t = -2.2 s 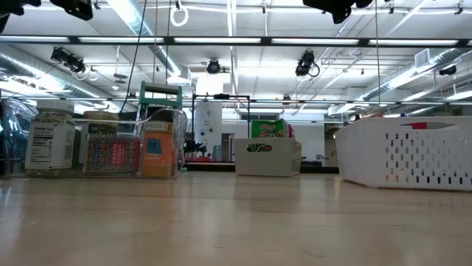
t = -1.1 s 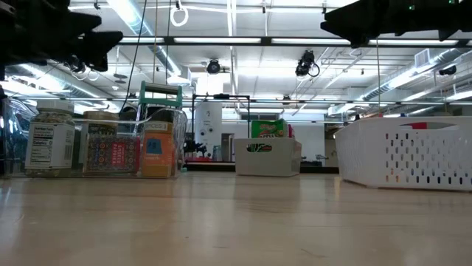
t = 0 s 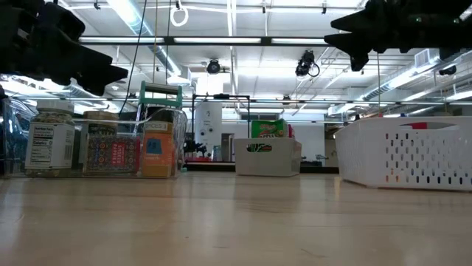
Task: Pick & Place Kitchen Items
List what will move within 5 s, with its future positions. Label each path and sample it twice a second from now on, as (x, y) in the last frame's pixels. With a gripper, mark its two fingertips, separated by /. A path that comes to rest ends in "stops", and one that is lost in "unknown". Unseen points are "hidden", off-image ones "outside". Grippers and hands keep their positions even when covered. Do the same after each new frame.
robot's right gripper: (330, 26)/(323, 40) (338, 56)/(333, 69) (352, 62)/(348, 73) (363, 62)/(359, 72) (367, 67)/(362, 77) stops

